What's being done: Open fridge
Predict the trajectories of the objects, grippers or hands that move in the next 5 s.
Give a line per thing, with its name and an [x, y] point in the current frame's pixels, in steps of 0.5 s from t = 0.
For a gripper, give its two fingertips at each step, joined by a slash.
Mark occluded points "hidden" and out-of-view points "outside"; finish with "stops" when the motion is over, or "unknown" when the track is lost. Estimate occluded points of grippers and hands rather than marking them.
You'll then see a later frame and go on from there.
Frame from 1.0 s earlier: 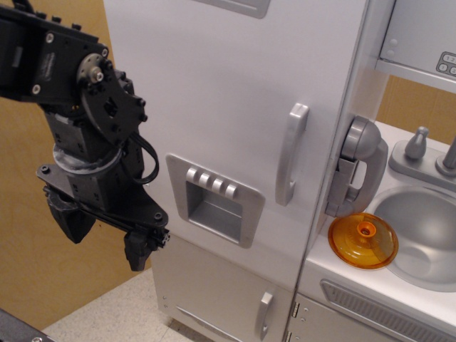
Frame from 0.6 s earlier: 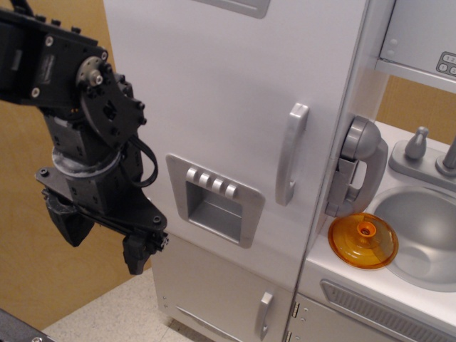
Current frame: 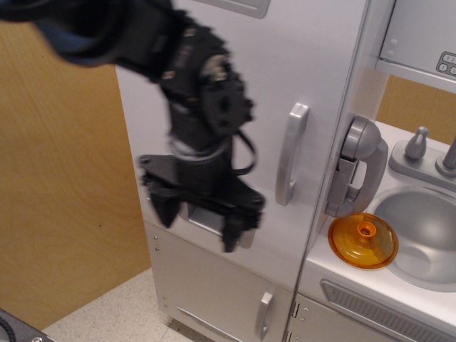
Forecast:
white fridge door: [232, 123] [232, 123] [232, 123] [232, 123] [232, 123] [221, 131] [206, 140] stops
black robot gripper: [167, 227]/[229, 252] [228, 199]/[289, 219] [244, 165]/[304, 182] [257, 158]/[308, 173] [274, 158]/[296, 166] [242, 184]/[269, 196] [197, 222]/[246, 245] [230, 262]/[297, 298] [303, 252]/[368, 284] [334, 230]/[397, 256] [306, 189]/[364, 217]

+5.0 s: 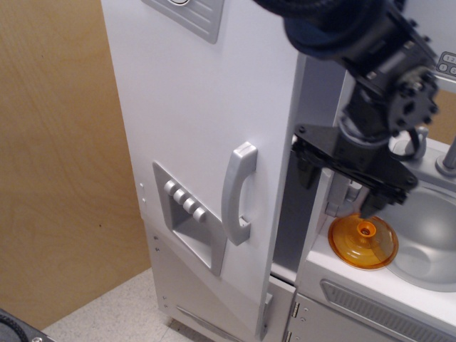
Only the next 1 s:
white fridge door: [206, 140] [194, 145] [162, 158]
black robot gripper: [306, 189]/[364, 217] [272, 192]/[327, 224] [221, 224]/[274, 264]

